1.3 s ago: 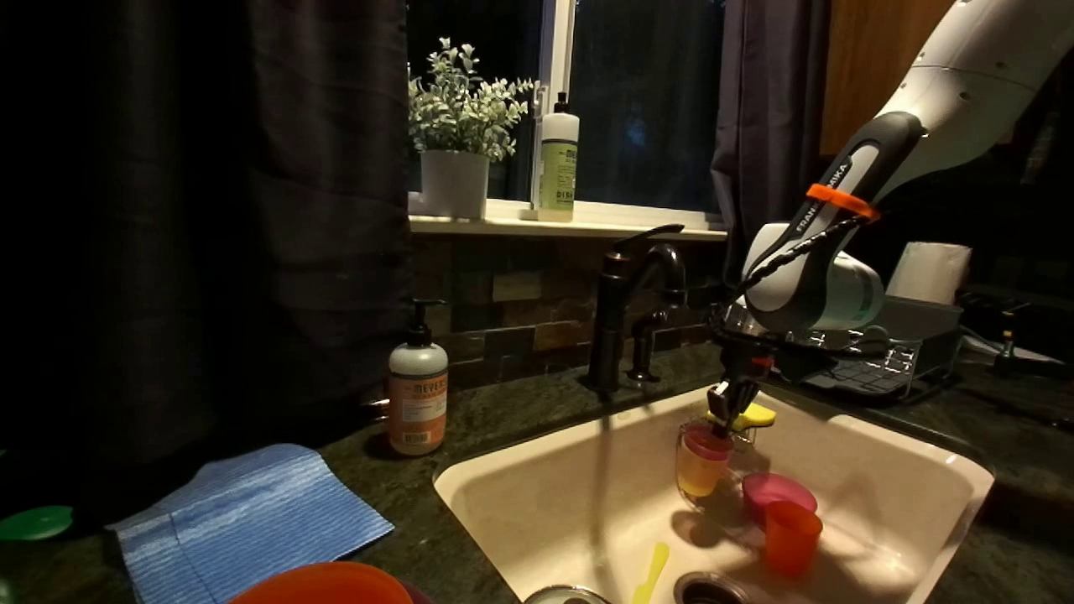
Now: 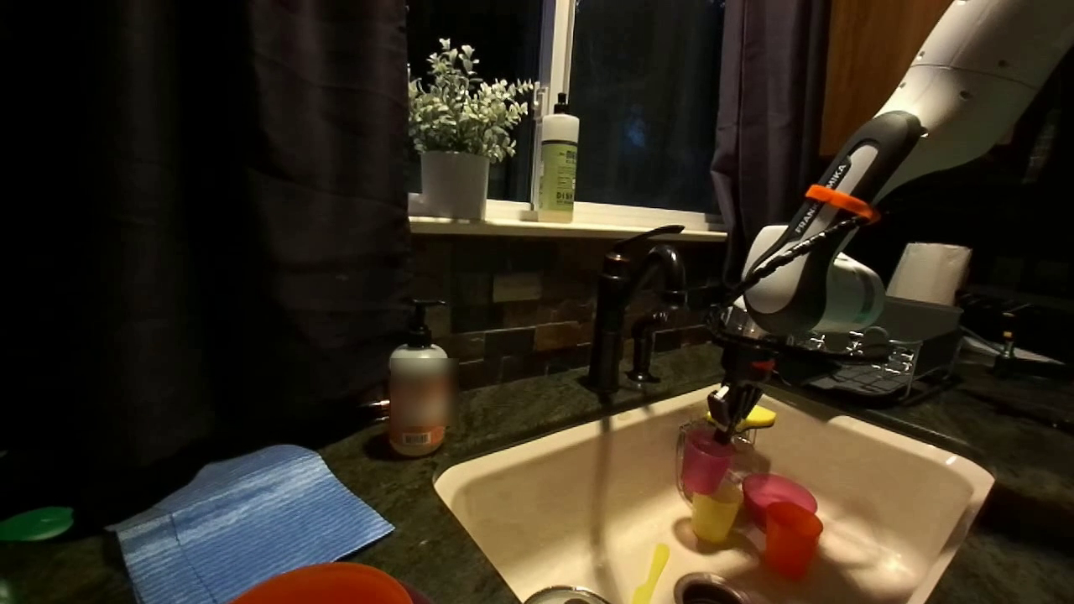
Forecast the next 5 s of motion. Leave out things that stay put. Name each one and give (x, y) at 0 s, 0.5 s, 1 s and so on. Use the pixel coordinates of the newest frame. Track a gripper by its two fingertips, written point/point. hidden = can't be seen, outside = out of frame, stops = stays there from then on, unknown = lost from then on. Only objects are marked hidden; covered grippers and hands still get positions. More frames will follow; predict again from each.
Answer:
pink plastic cup: (705, 465) (711, 485) (718, 505) (728, 524) (750, 537) (741, 561) (710, 592) stops
gripper: (723, 440)/(722, 441) (714, 450)/(713, 450) (700, 458)/(699, 459) (737, 493)/(737, 494) (748, 503)/(748, 504) (749, 511)/(752, 519) (737, 494)/(746, 523) (727, 484)/(737, 518) (740, 487)/(738, 518) (752, 492)/(743, 522) (750, 490)/(740, 519)

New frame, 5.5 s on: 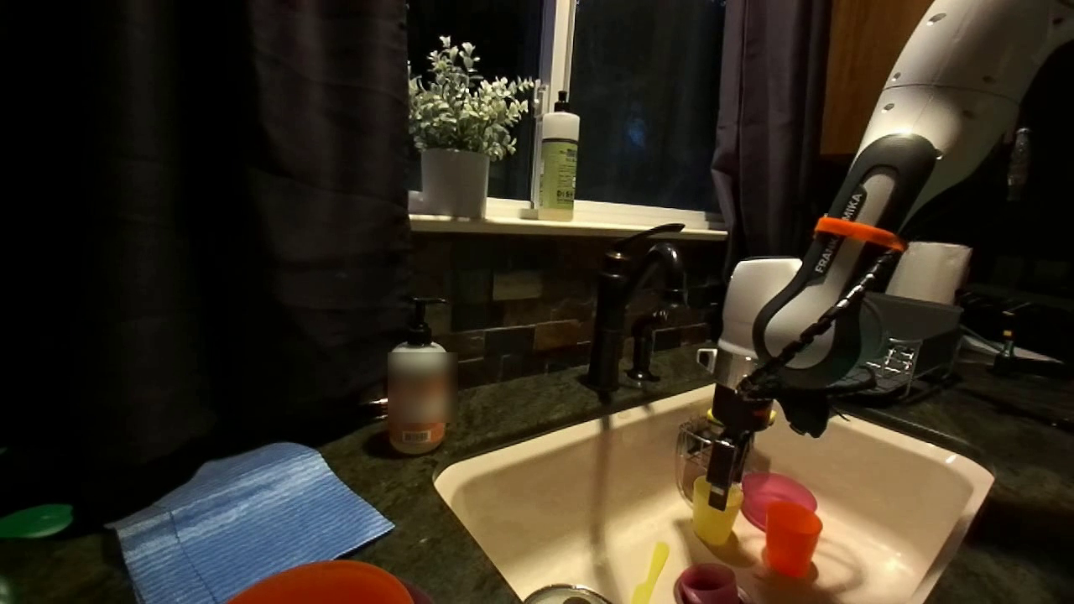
pink plastic cup: (710, 592) (710, 592) (710, 592) (710, 592) (710, 592) (710, 592) (707, 594) (705, 595) (686, 586) (666, 576) (661, 580)
gripper: (733, 480)/(719, 507) (730, 497)/(710, 517) (748, 510)/(723, 532) (760, 526)/(730, 553) (752, 527)/(720, 550) (755, 540)/(721, 562) (742, 555)/(713, 572) (717, 574)/(709, 579) (705, 559)/(704, 560) (666, 551)/(666, 553) (644, 559)/(644, 562)

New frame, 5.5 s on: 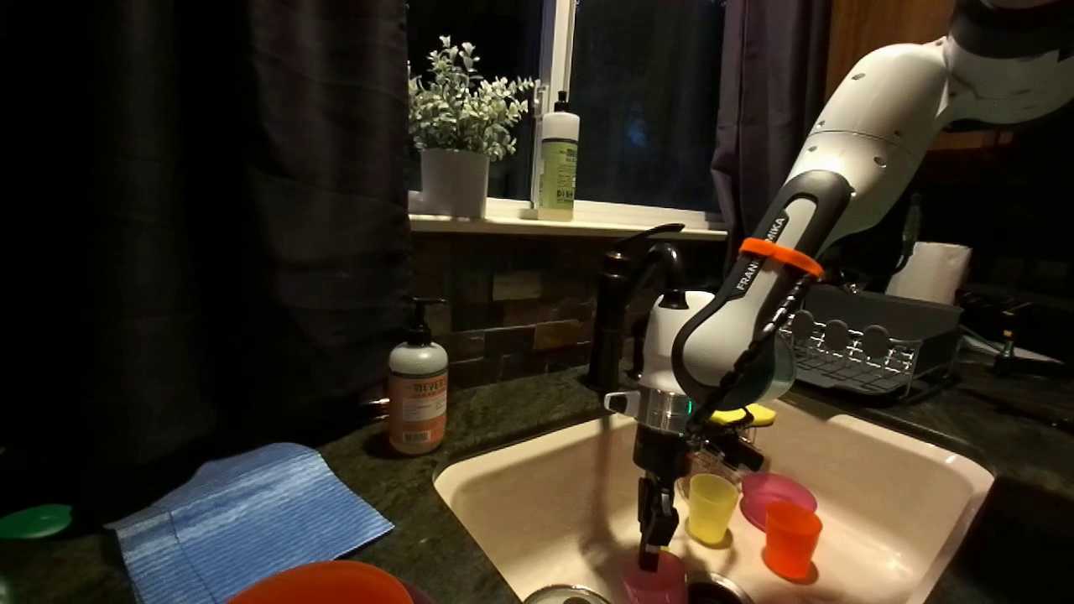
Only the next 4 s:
gripper: (647, 565)/(648, 567) (651, 565)/(661, 583) (642, 529)/(658, 562) (666, 519)/(666, 537) (713, 529)/(706, 541) (757, 480)/(740, 501) (812, 420)/(795, 456) (789, 372)/(771, 405) (742, 325)/(708, 343)

